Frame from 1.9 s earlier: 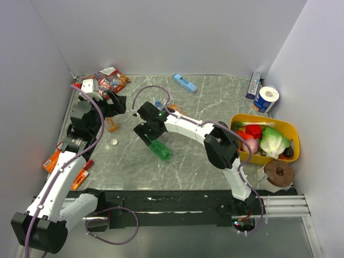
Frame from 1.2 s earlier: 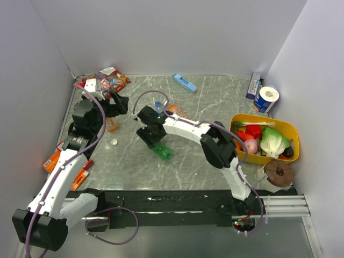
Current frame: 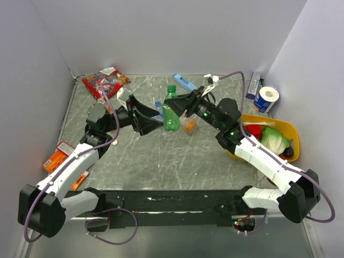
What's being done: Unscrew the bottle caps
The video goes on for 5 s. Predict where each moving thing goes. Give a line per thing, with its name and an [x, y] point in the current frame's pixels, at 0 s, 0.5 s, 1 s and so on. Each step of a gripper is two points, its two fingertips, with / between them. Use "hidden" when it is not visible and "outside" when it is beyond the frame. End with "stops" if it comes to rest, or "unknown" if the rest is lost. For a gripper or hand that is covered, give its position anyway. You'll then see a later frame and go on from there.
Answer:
green plastic bottle: [171, 110] [164, 114] [160, 117] [161, 117] [165, 121] [168, 124] [168, 124] [168, 125] [170, 128] [170, 137] [170, 129]
green bottle cap: [171, 88] [162, 91] [157, 95] [158, 94] hidden hidden hidden hidden hidden [172, 116] [172, 109]
robot's left gripper: [159, 113]/[163, 123] [162, 116]/[165, 125] [163, 116]/[166, 123] [165, 118]/[166, 123] [166, 120]/[171, 126] [166, 124]/[173, 130] [165, 123]/[173, 130] [166, 124]/[174, 131] [168, 127]/[175, 135] [175, 137]/[174, 146] [172, 129]/[175, 138]
robot's right gripper: [165, 100]/[172, 97] [155, 105]/[161, 102] [152, 107]/[158, 104] [153, 106]/[159, 103] [160, 105]/[171, 101] [163, 102]/[175, 99] [161, 105]/[170, 103] [164, 103]/[168, 102] [167, 107]/[171, 105] [169, 116]/[169, 112] [173, 113]/[177, 105]

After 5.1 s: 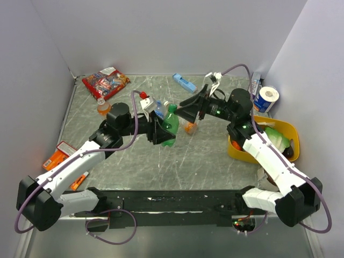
green plastic bottle: [170, 127] [170, 127] [170, 127] [169, 126] [170, 127] [172, 128] [170, 129] [169, 135] [170, 132] [169, 128] [170, 126]
robot's left gripper: [171, 127]/[175, 136] [169, 127]/[176, 134] [167, 127]/[175, 134] [166, 126]/[174, 132] [166, 126]/[174, 132] [169, 129]/[177, 136] [169, 129]/[176, 136] [173, 136]/[174, 144] [173, 135]/[174, 143] [168, 128]/[174, 135] [168, 127]/[175, 134]
robot's right gripper: [174, 110]/[180, 103] [173, 105]/[181, 102] [169, 103]/[176, 101] [169, 105]/[176, 104] [167, 106]/[172, 105] [164, 107]/[170, 106] [162, 106]/[166, 105] [162, 112]/[163, 109] [168, 116]/[171, 108] [175, 104]/[185, 100] [168, 107]/[176, 104]

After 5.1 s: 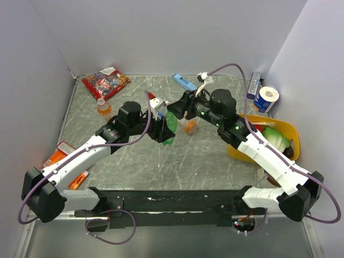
green plastic bottle: [170, 126] [170, 128] [171, 128] [171, 129] [173, 132] [176, 139] [175, 136] [143, 107] [113, 94] stops
robot's left gripper: [168, 128]/[175, 134] [168, 128]/[175, 135] [169, 129]/[176, 136] [169, 129]/[176, 137] [171, 132]/[177, 140] [177, 140]/[179, 148] [176, 138]/[179, 146] [126, 99]/[138, 102] [109, 96]/[122, 96] stops
robot's right gripper: [167, 106]/[176, 104] [165, 106]/[173, 104] [162, 107]/[169, 105] [161, 107]/[166, 105] [164, 108]/[168, 106] [173, 114]/[175, 111] [181, 108]/[184, 105] [190, 108]/[194, 106] [139, 137]/[143, 134] [131, 135]/[135, 132] [131, 135]/[135, 133]

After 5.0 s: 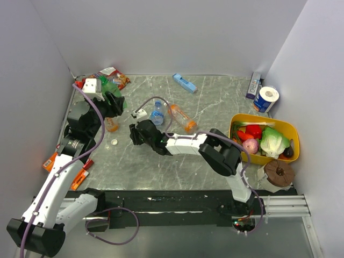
green plastic bottle: [114, 94] [115, 95] [115, 95] [117, 96] [146, 117] [169, 134] [170, 136] [174, 128] [155, 118] [137, 116] [134, 119]
robot's left gripper: [110, 96]/[123, 97] [112, 97]/[124, 97] [112, 97]/[125, 98] [113, 97]/[125, 98] [145, 109]/[153, 117] [168, 134]/[173, 143] [169, 135]/[174, 145] [161, 123]/[172, 137] [94, 93]/[115, 92] [83, 96]/[104, 91] [84, 96]/[105, 91]
robot's right gripper: [131, 136]/[136, 133] [131, 137]/[135, 134] [130, 138]/[138, 134] [137, 141]/[147, 136] [172, 108]/[183, 106] [171, 118]/[181, 114] [170, 122]/[176, 120] [174, 118]/[180, 115] [154, 101]/[160, 98] [130, 109]/[136, 105] [128, 111]/[133, 108]

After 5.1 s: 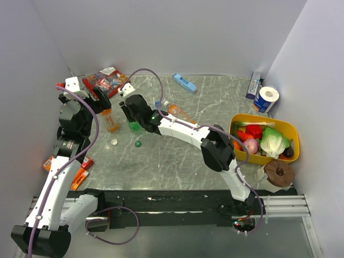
clear water bottle with blue cap: [157, 114] [157, 114] [157, 114] [157, 114] [157, 114] [157, 114] [157, 114] [155, 113] [158, 109] [161, 104] [167, 101]
robot's left gripper: [84, 96]/[105, 91] [84, 96]/[105, 91] [85, 96]/[106, 91] [85, 95]/[106, 91] [86, 95]/[107, 91] [89, 95]/[109, 92] [91, 95]/[111, 92] [91, 95]/[112, 92] [92, 95]/[112, 92] [94, 96]/[114, 93] [110, 92]/[127, 91]
robot's right gripper: [128, 112]/[133, 109] [128, 113]/[133, 110] [127, 114]/[134, 110] [124, 115]/[136, 108] [128, 112]/[143, 103] [152, 95]/[166, 94] [154, 114]/[167, 114] [153, 114]/[166, 117] [151, 112]/[163, 115] [151, 114]/[161, 116] [169, 101]/[180, 101]

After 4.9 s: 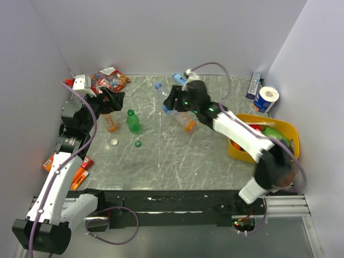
clear water bottle with blue cap: [164, 100] [184, 113] [188, 117] [187, 120] [183, 123] [179, 126] [181, 135] [178, 138] [177, 137] stops
robot's left gripper: [106, 94]/[124, 92] [161, 108]/[170, 109] [180, 117]/[191, 117] [184, 116]/[196, 115] [189, 117]/[196, 117] [183, 117]/[191, 119] [186, 128]/[191, 136] [185, 132]/[190, 141] [181, 127]/[191, 143] [178, 129]/[188, 145] [181, 134]/[186, 143]
robot's right gripper: [165, 103]/[175, 103] [184, 118]/[195, 116] [187, 122]/[197, 120] [185, 126]/[195, 123] [183, 127]/[195, 124] [182, 131]/[197, 125] [194, 110]/[207, 104] [182, 125]/[190, 122] [182, 126]/[186, 125] [182, 124]/[187, 123] [183, 124]/[188, 123]

